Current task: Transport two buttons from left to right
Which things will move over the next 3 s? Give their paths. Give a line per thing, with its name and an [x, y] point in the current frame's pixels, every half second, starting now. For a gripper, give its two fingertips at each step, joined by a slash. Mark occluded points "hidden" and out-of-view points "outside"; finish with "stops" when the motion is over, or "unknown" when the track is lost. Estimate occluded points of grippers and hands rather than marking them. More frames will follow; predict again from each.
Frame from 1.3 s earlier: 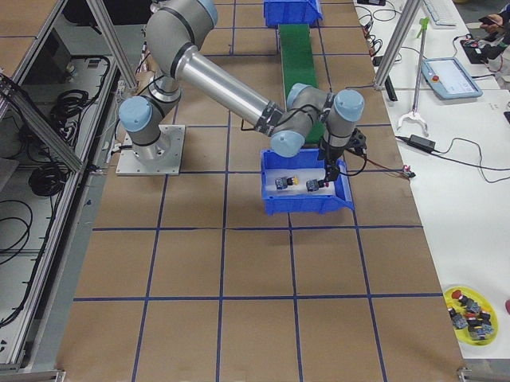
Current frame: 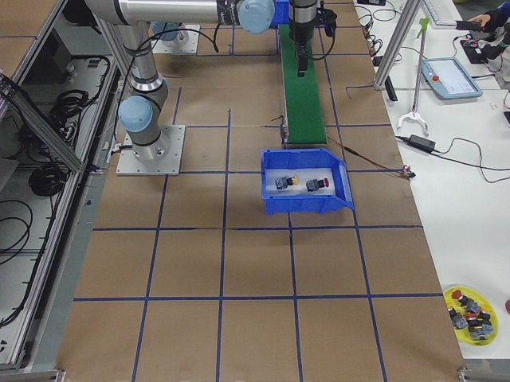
robot's right gripper: [299, 60]/[301, 77] [277, 55]/[278, 71] [273, 46]/[275, 62] [270, 44]/[273, 61] [267, 45]/[270, 62] stops

